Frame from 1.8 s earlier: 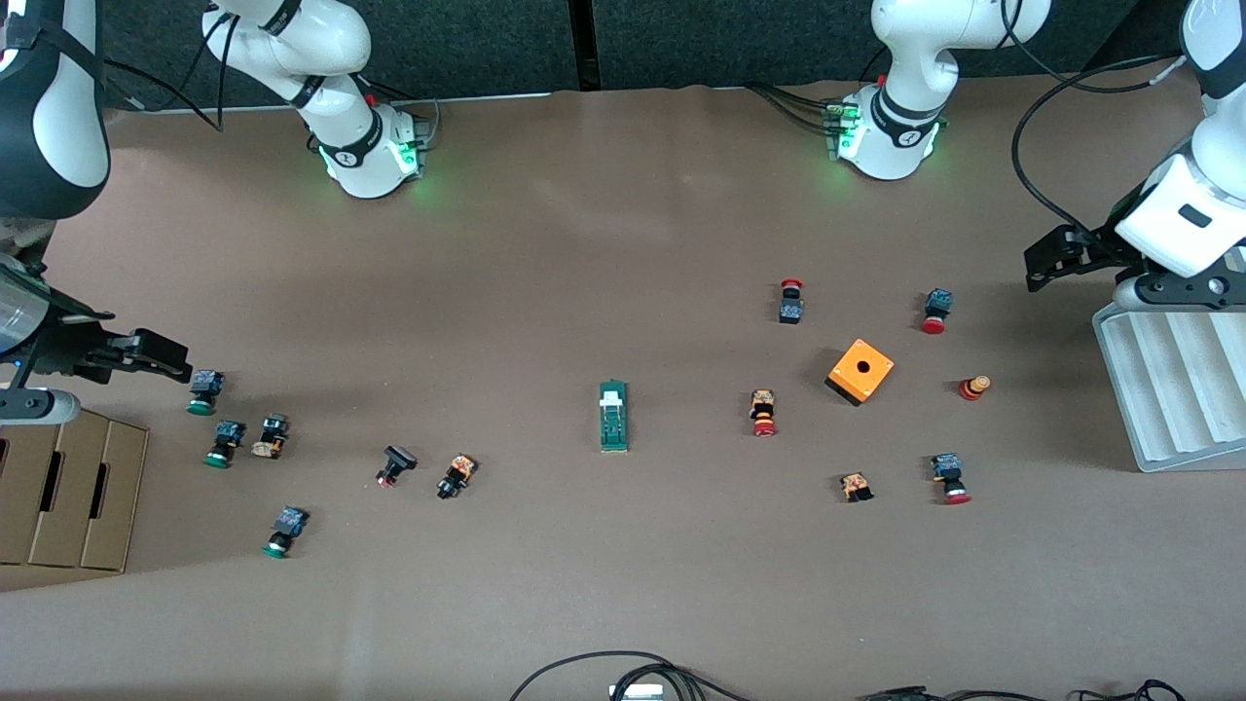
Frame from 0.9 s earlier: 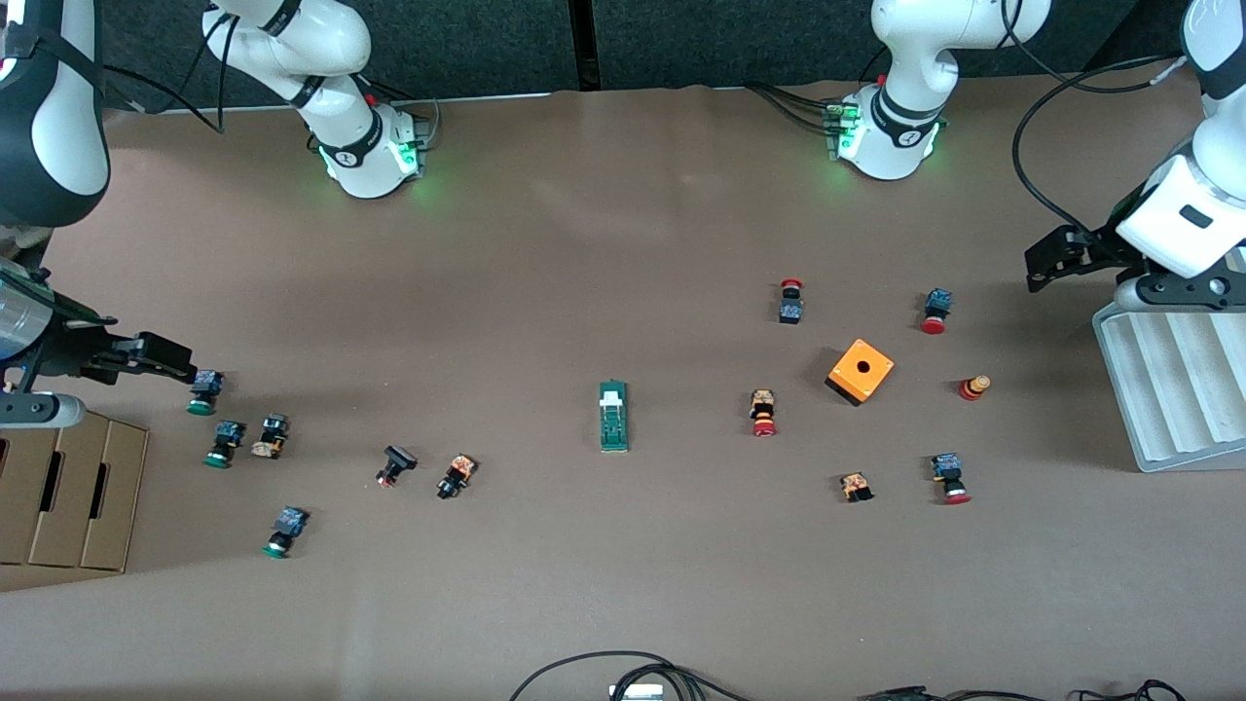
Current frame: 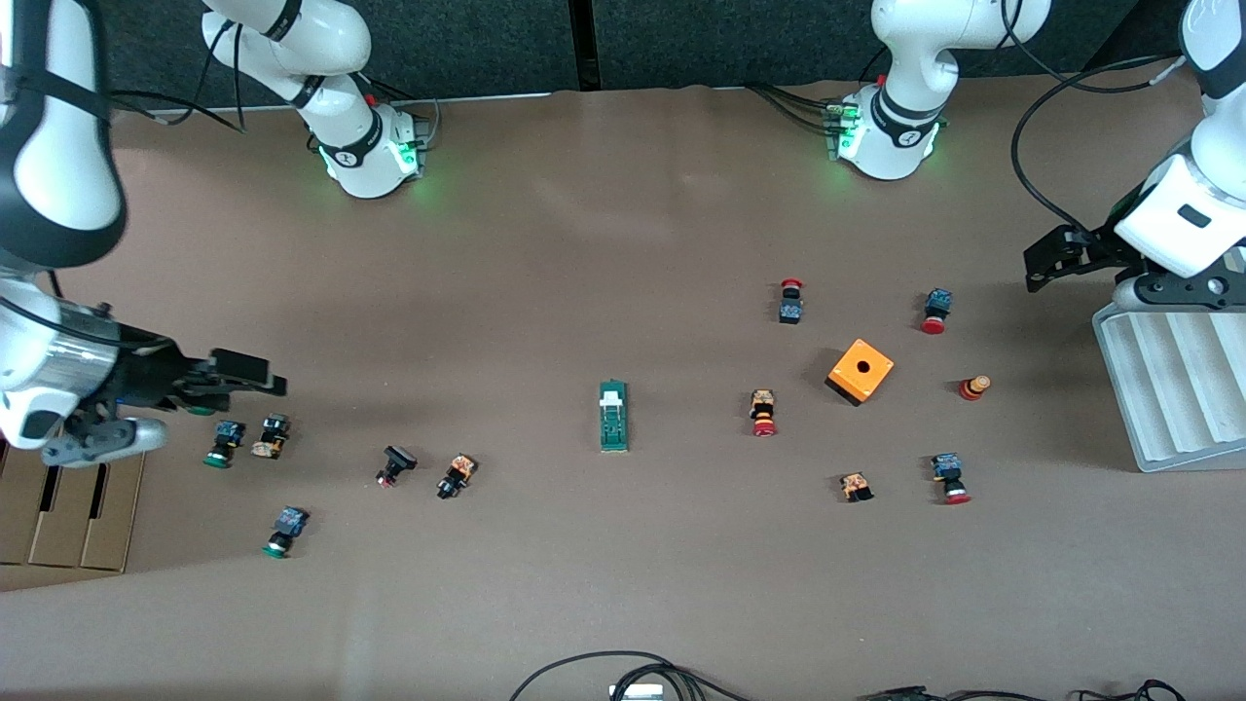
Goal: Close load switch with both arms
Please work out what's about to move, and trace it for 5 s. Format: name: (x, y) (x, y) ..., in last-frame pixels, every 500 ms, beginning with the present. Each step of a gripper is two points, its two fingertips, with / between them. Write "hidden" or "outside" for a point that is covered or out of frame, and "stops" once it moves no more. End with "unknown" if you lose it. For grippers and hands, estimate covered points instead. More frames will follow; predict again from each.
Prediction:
robot's left gripper: (1033, 286)/(1115, 285) (1032, 286)/(1115, 286) (1018, 287)/(1099, 284) (940, 286)/(1019, 276) (840, 297)/(913, 282) (771, 320)/(840, 301) (674, 334)/(737, 312) (628, 347)/(687, 325) (608, 360)/(664, 341) (590, 363)/(641, 349) (590, 368)/(640, 360)
robot's right gripper: (230, 403)/(282, 390) (292, 411)/(355, 385) (314, 421)/(375, 392) (292, 427)/(354, 401) (227, 440)/(289, 421) (220, 440)/(282, 423) stops

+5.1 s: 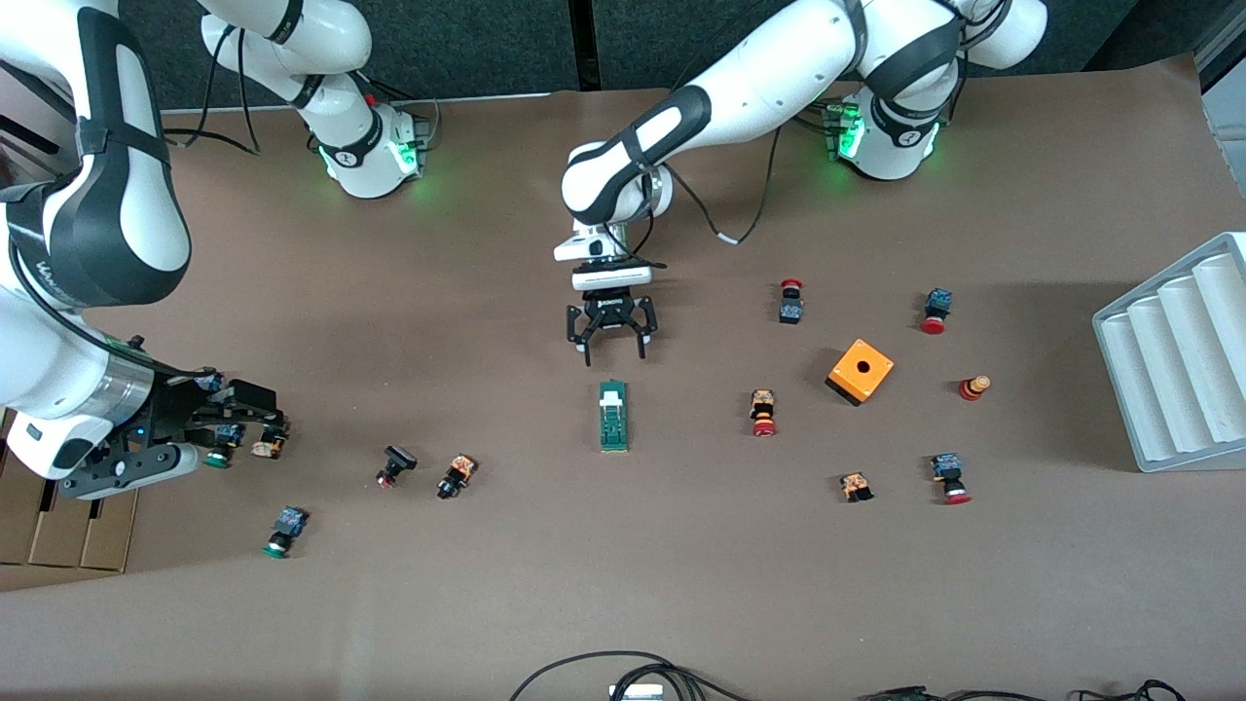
robot's left gripper: (591, 370)/(641, 362) (593, 373)/(642, 368) (591, 382)/(638, 378) (596, 394)/(639, 390) (596, 397)/(634, 394) stops
robot's right gripper: (216, 440)/(278, 423) (216, 440)/(278, 423) (216, 440)/(279, 422) (237, 438)/(299, 418) (297, 431)/(358, 403) (344, 445)/(399, 406) (390, 472)/(426, 416) (437, 457)/(464, 400) (505, 443)/(523, 386) (531, 456)/(548, 402) (550, 456)/(567, 404)

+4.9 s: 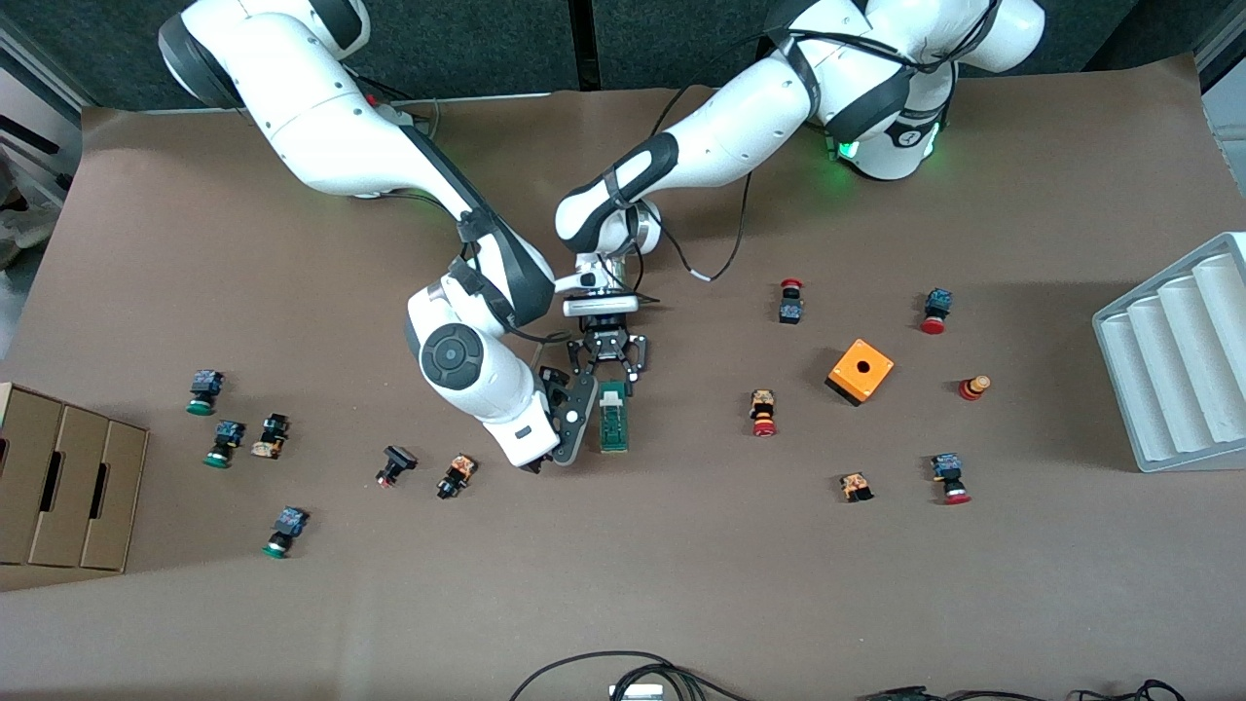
robot's right gripper: (548, 456)/(565, 404) (577, 441)/(592, 390) (593, 430)/(609, 381) (593, 434)/(609, 385) (593, 434)/(608, 386) (604, 428)/(617, 379) (605, 430)/(617, 382) (597, 436)/(610, 389) (600, 436)/(612, 388) stops

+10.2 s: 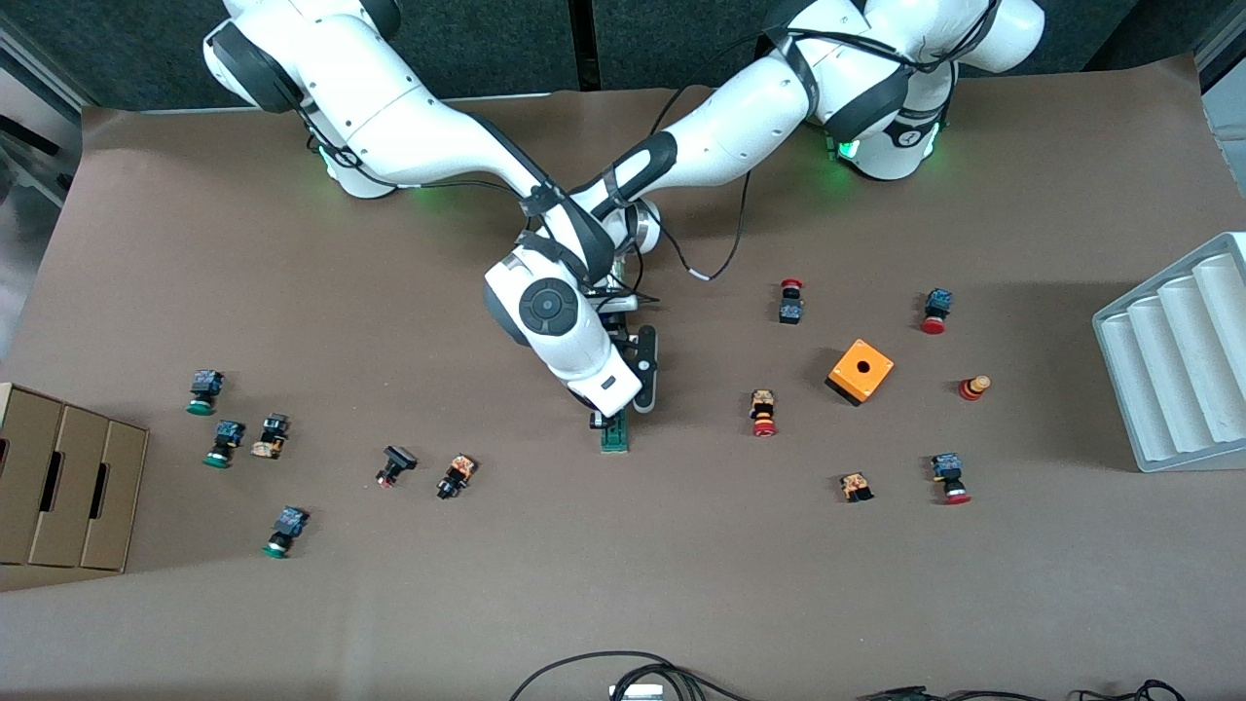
robot's right gripper: (614, 415)/(616, 395) (613, 416)/(614, 397) (612, 422)/(613, 403) (604, 439)/(608, 406) (588, 457)/(596, 408) (594, 452)/(600, 409) (600, 446)/(605, 410) (608, 440)/(612, 410) stops

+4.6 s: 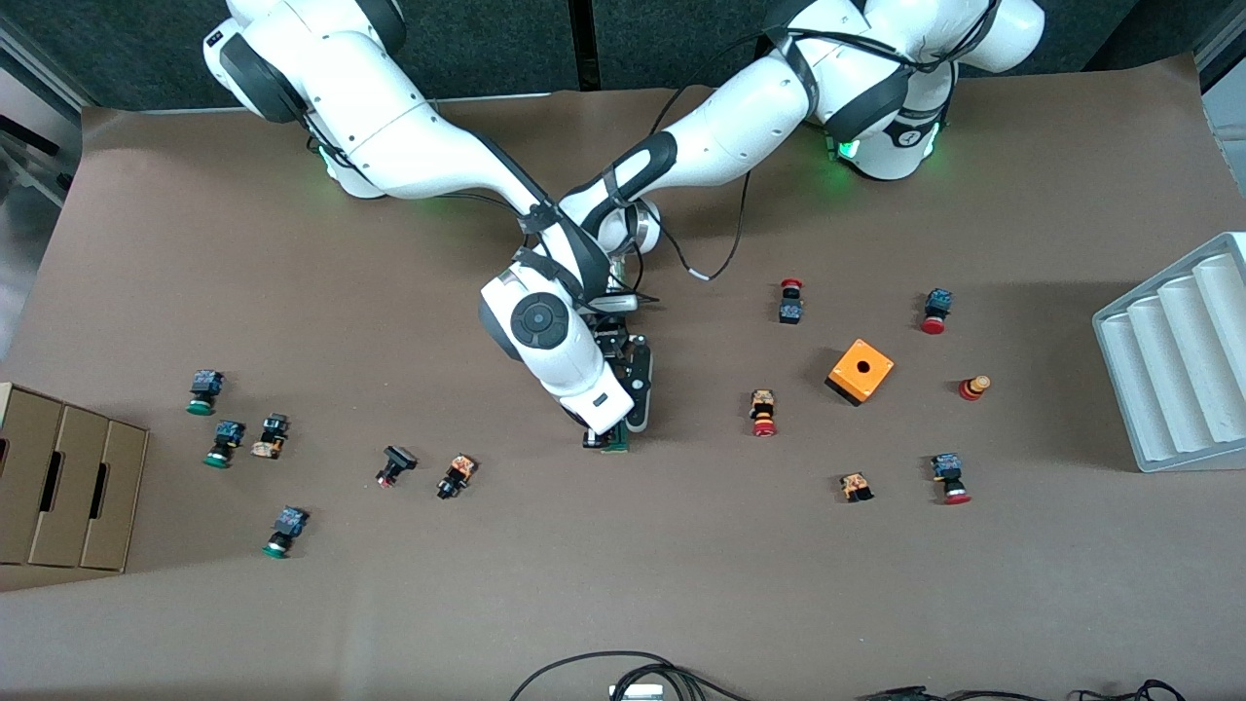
robot's right gripper: (610, 437)/(613, 413) (611, 440)/(614, 415) (610, 444)/(613, 419) (611, 446)/(614, 422) (612, 449)/(615, 425) (614, 452)/(617, 429) (615, 454)/(618, 431) stops

